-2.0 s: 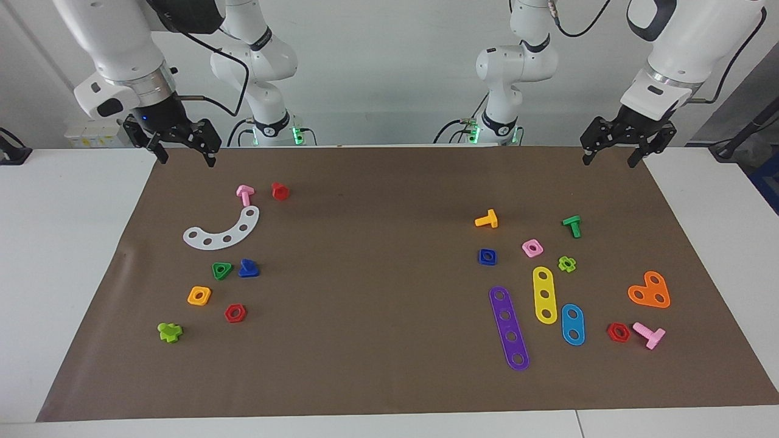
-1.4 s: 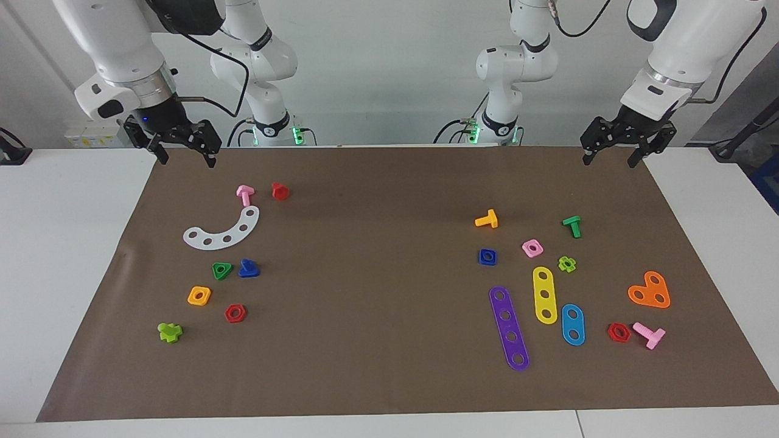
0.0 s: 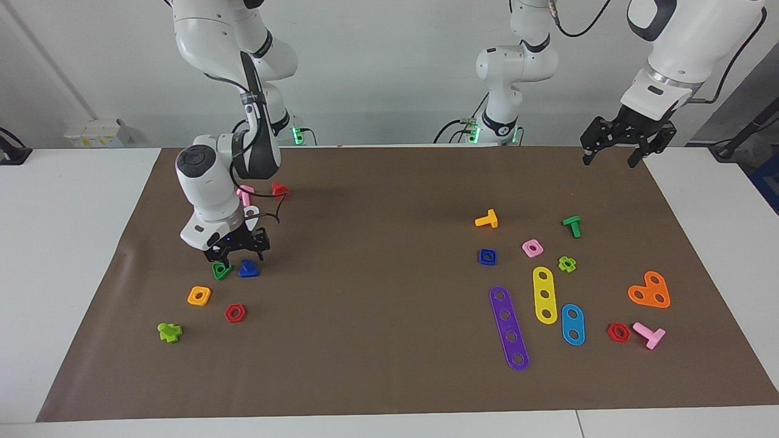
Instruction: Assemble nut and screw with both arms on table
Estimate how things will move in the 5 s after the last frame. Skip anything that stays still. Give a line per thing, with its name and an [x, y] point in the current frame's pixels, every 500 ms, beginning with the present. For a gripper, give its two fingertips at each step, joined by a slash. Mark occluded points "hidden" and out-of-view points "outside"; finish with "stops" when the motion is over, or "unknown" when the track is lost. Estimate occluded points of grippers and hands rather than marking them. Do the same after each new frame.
blue screw with triangular head: [248, 268] [248, 268] [248, 268] [248, 268] [251, 267] [289, 252] [386, 245] [399, 249] stops
robot's left gripper: [590, 161]/[632, 162] [590, 161]/[632, 162] [590, 161]/[632, 162] [590, 161]/[632, 162] [590, 161]/[632, 162] [590, 161]/[632, 162] [590, 161]/[632, 162] [590, 161]/[632, 162] [589, 160]/[632, 162] [588, 160]/[631, 162] [562, 178]/[604, 179]
robot's right gripper: [228, 265]/[259, 259] [235, 272]/[259, 267] [239, 272]/[256, 268] [244, 271]/[251, 270] [243, 272]/[251, 271] [283, 254]/[292, 253] [381, 245]/[388, 245] [396, 252]/[403, 251] [392, 253]/[399, 253] [389, 255]/[403, 255] [322, 244]/[360, 247]

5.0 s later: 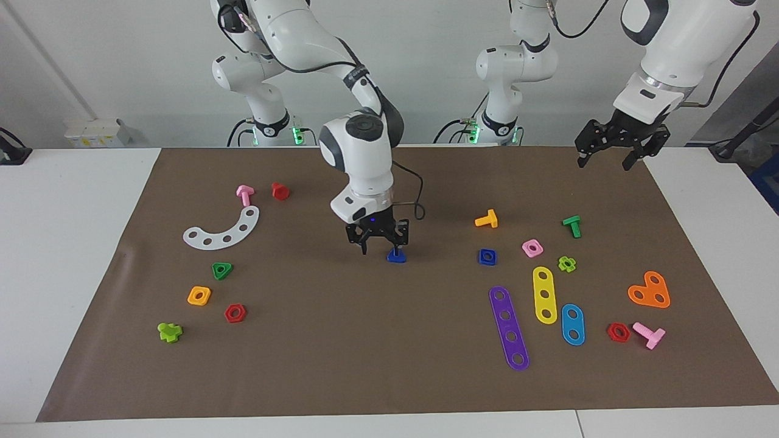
blue square nut: [487, 257] [487, 257] [487, 257] [487, 257] [487, 257] [487, 257] [487, 257] [488, 257] [489, 254] [467, 251] [427, 246]
robot's left gripper: [567, 175]/[608, 177] [517, 211]/[553, 213] [494, 235]/[526, 238] [479, 250]/[510, 253] [478, 253]/[504, 256] [480, 254]/[501, 256] [480, 254]/[501, 256] [479, 253]/[500, 255] [483, 251]/[499, 252] [463, 249]/[480, 248] [418, 244]/[434, 243]
robot's right gripper: [331, 245]/[368, 249] [224, 220]/[265, 224] [164, 167]/[208, 170] stops

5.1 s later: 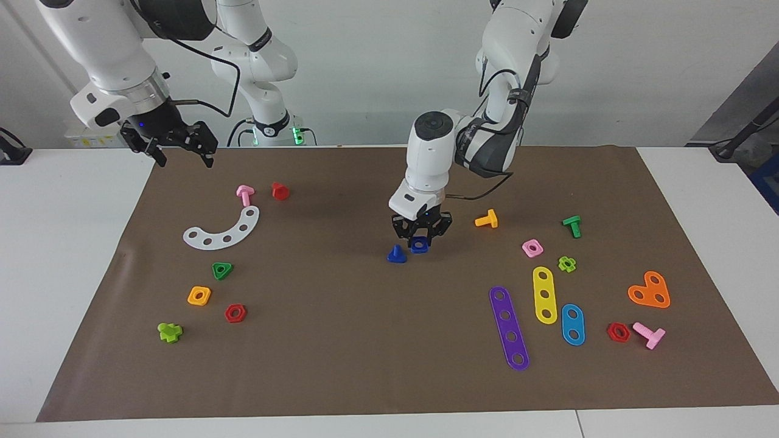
blue square nut: [419, 245] [410, 246] [404, 248] stops
robot's left gripper: [412, 243]/[428, 242] [401, 244]/[418, 243] [395, 249]/[411, 248] [394, 247]/[410, 246] [392, 245]/[409, 245] [391, 246]/[407, 245] [392, 244]/[408, 244] [391, 244]/[410, 243] [394, 234]/[428, 233] [453, 229]/[489, 227] [502, 214]/[540, 216]

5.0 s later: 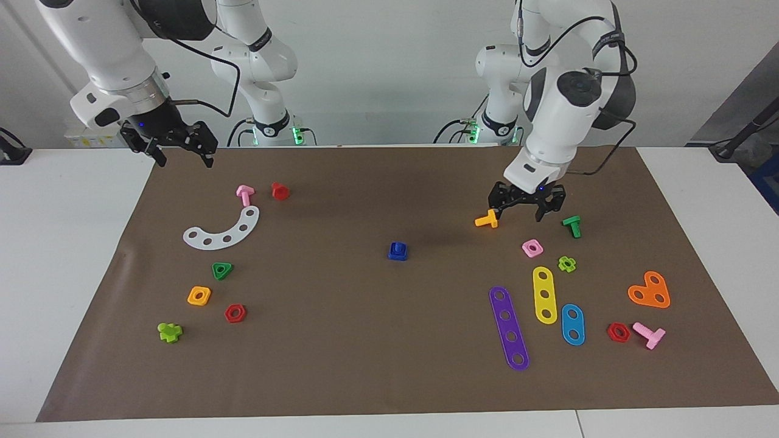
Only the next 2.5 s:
robot's left gripper: [497, 217]/[534, 218] [559, 178]/[600, 182] [588, 158]/[632, 161] [584, 155]/[628, 158] stops

